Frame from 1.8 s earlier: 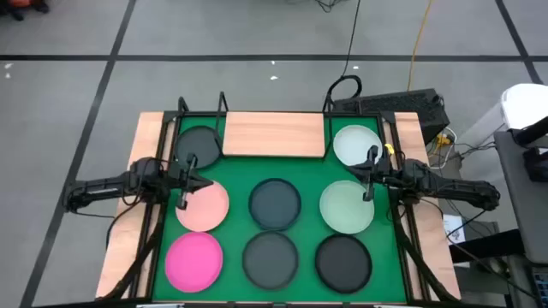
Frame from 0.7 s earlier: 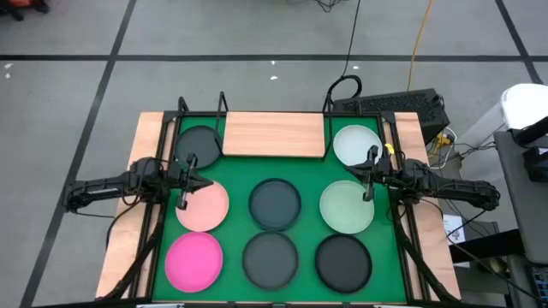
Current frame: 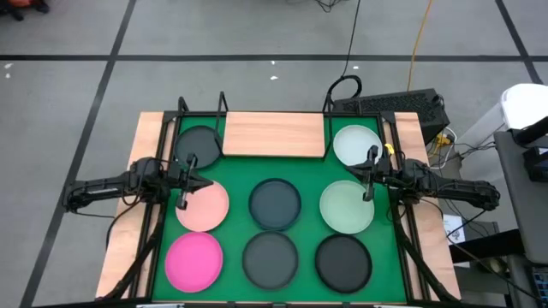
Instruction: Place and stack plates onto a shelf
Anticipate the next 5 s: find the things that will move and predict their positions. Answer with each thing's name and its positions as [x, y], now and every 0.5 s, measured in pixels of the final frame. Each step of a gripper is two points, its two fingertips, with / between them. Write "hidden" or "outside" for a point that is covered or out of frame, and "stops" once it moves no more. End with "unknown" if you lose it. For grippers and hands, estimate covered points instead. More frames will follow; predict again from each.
robot's right gripper: [343, 169]/[343, 169] [343, 169]/[343, 169] [343, 169]/[343, 169] [343, 169]/[343, 169] [343, 169]/[343, 169] [344, 168]/[344, 168] [347, 165]/[347, 165] [338, 166]/[338, 166] [335, 164]/[335, 164] [337, 165]/[339, 159] [344, 162]/[347, 156]

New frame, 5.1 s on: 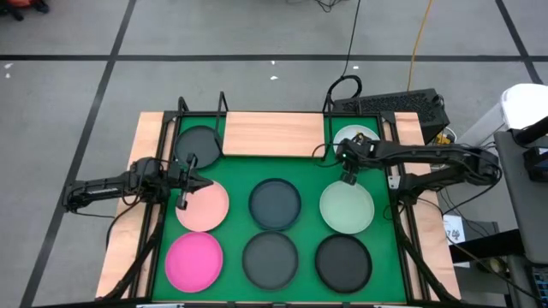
white plate: [357, 145] [356, 145] [355, 145] [357, 143] [359, 140] [344, 100] [307, 110] [297, 126] [296, 133] stops
robot's right gripper: [346, 162]/[348, 157] [349, 163]/[351, 158] [343, 163]/[346, 158] [346, 165]/[349, 160] [347, 159]/[347, 159] [334, 117]/[334, 117] [295, 133]/[295, 133] [291, 146]/[291, 146] [291, 152]/[291, 152] [289, 154]/[290, 148] [291, 169]/[291, 163]

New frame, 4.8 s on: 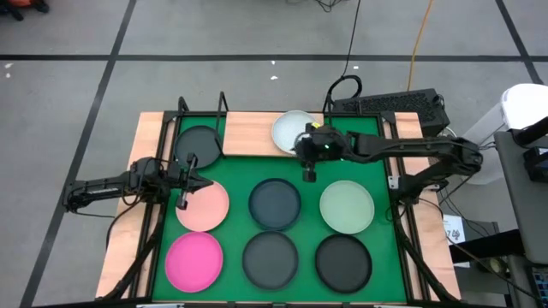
dark gray plate: [198, 146] [198, 146] [198, 146] [198, 146] [198, 146] [198, 146] [198, 145] [207, 127] [222, 98] [249, 106] [278, 123]
robot's left gripper: [213, 184]/[212, 185] [213, 184]/[212, 185] [208, 175]/[208, 176] [204, 149]/[204, 149] [219, 167]/[219, 168] [210, 162]/[214, 169] [204, 161]/[208, 167] [207, 154]/[207, 154] [222, 114]/[222, 115] [275, 131]/[275, 132] [292, 143]/[292, 146]
robot's right gripper: [289, 158]/[289, 152] [295, 178]/[295, 171] [304, 174]/[304, 167] [304, 175]/[304, 168] [304, 176]/[304, 169] [304, 176]/[304, 169] [304, 177]/[304, 169] [304, 177]/[304, 170] [304, 175]/[304, 168] [319, 162]/[320, 155] [323, 164]/[324, 157]

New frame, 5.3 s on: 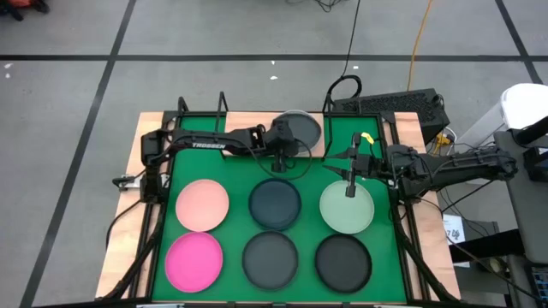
robot's left gripper: [293, 142]/[292, 147] [291, 133]/[291, 145] [259, 135]/[261, 144] [232, 149]/[234, 156] [230, 153]/[232, 160] [228, 148]/[231, 154] [228, 148]/[231, 154] [229, 151]/[231, 158] [223, 148]/[226, 155] stops
robot's right gripper: [323, 164]/[324, 157] [323, 165]/[324, 157] [322, 165]/[323, 158] [320, 166]/[320, 159] [310, 163]/[312, 157] [310, 164]/[311, 157] [312, 174]/[313, 168] [307, 191]/[306, 185] [306, 206]/[304, 200] [317, 210]/[318, 205] [323, 214]/[324, 209]

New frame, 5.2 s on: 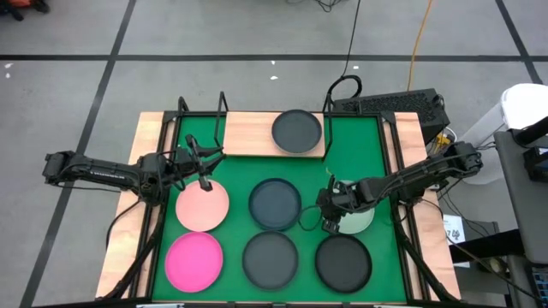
mint green plate: [347, 207] [347, 207] [328, 188] [309, 168] [290, 149] [292, 123] [292, 131] [296, 129] stops
robot's left gripper: [224, 148]/[226, 155] [222, 146]/[224, 153] [222, 146]/[224, 153] [222, 146]/[224, 153] [222, 146]/[224, 153] [222, 146]/[224, 152] [222, 146]/[224, 153] [222, 147]/[224, 154] [232, 157]/[234, 163] [226, 177]/[228, 183] [223, 210]/[226, 215]
robot's right gripper: [323, 215]/[325, 210] [321, 221]/[323, 216] [326, 216]/[327, 215] [324, 209]/[324, 209] [293, 175]/[293, 175] [291, 148]/[291, 148] [292, 147]/[292, 147] [292, 147]/[293, 144] [291, 168]/[291, 165] [306, 170]/[306, 167] [310, 168]/[311, 165]

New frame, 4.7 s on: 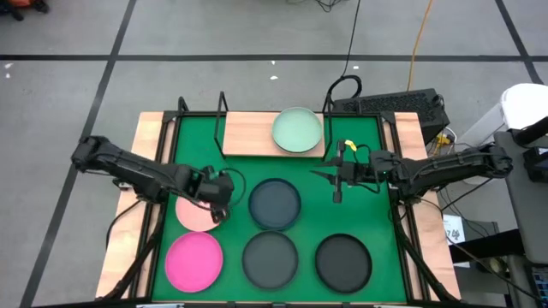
light pink plate: [202, 205] [202, 205] [201, 204] [201, 194] [215, 158] [240, 134] [265, 127] [291, 121] [297, 128] stops
robot's left gripper: [225, 194]/[227, 200] [222, 214]/[225, 219] [218, 217]/[221, 222] [216, 213]/[217, 214] [220, 184]/[221, 184] [266, 141]/[266, 142] [289, 138]/[289, 139] [289, 138]/[288, 140] [291, 140]/[290, 148] [288, 133]/[289, 144] [258, 145]/[261, 157]
robot's right gripper: [310, 169]/[310, 166] [310, 168]/[311, 164] [311, 167]/[311, 164] [310, 167]/[311, 164] [310, 167]/[311, 164] [319, 155]/[320, 151] [328, 156]/[329, 153] stops

